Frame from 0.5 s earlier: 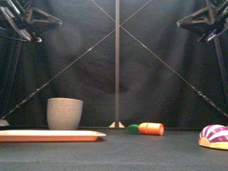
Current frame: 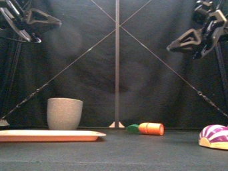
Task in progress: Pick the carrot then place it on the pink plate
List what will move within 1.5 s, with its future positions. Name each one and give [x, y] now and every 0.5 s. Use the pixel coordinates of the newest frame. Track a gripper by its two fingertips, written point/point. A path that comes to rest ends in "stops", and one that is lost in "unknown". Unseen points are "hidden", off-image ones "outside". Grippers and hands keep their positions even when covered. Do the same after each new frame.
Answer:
robot's right gripper: [171, 43]/[171, 44] [154, 79]/[154, 80] [143, 96]/[148, 102] [146, 114]/[153, 119]

